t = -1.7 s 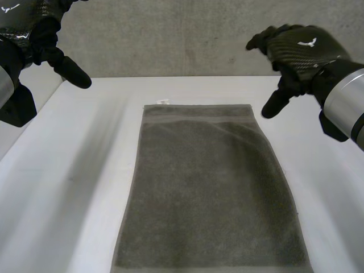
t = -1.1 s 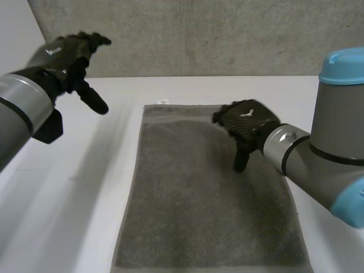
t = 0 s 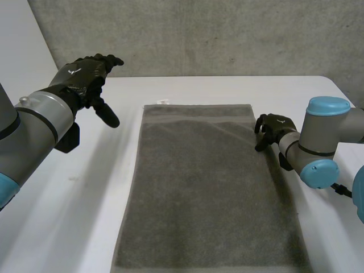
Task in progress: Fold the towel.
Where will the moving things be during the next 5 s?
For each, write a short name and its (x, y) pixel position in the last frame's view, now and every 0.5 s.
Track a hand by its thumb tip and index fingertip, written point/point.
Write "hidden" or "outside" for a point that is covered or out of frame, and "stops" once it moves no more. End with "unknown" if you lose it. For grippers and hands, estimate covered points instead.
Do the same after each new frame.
gray towel: (205, 192) (205, 194) (204, 201) (192, 207) (177, 173) (162, 113) (148, 52) (173, 132) (185, 163) (185, 163) (184, 159)
left hand: (116, 124)/(122, 63) (123, 132)/(130, 75) (162, 149)/(174, 108) (168, 139)/(179, 114) (141, 108)/(148, 87) (118, 78)/(119, 55) (95, 48)/(90, 23) (117, 133)/(126, 90) (135, 163)/(150, 134) (146, 160)/(164, 141) (149, 157)/(166, 138)
right hand: (258, 149)/(257, 131) (247, 127)/(244, 117) (227, 135)/(222, 129) (240, 159)/(231, 128) (251, 145)/(240, 102) (242, 106)/(231, 74) (234, 68)/(222, 46) (228, 162)/(213, 140) (227, 201)/(209, 178) (227, 201)/(210, 179) (228, 185)/(211, 164)

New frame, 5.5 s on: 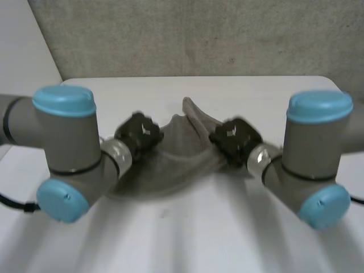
gray towel: (183, 154) (183, 151) (183, 148) (184, 146) (182, 144) (179, 143) (177, 146) (176, 156) (177, 156) (181, 157) (185, 169)
left hand: (148, 154)/(162, 136) (129, 156)/(141, 138) (111, 158)/(120, 140) (92, 161)/(100, 141) (92, 163)/(99, 144) (91, 164)/(99, 147) (83, 169)/(95, 143) (68, 182)/(90, 138) (72, 205)/(94, 170) (71, 183)/(86, 156) (62, 186)/(78, 160)
right hand: (229, 160)/(213, 139) (247, 170)/(229, 146) (266, 180)/(245, 153) (284, 191)/(261, 159) (279, 173)/(261, 148) (275, 156)/(262, 137) (278, 151)/(269, 136) (290, 164)/(282, 150) (289, 169)/(279, 153) (297, 175)/(284, 159) (310, 194)/(289, 177)

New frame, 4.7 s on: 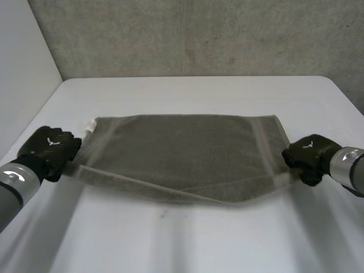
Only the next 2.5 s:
gray towel: (183, 157) (186, 177) (187, 184) (187, 190) (189, 190) (194, 170)
left hand: (64, 170)/(78, 144) (61, 196)/(78, 171) (60, 203)/(77, 177) (59, 209)/(76, 183) (63, 204)/(80, 180) (88, 153)/(100, 136)
right hand: (303, 178)/(288, 162) (315, 205)/(289, 187) (317, 215)/(292, 197) (319, 225)/(294, 207) (317, 223)/(294, 206) (301, 172)/(285, 156)

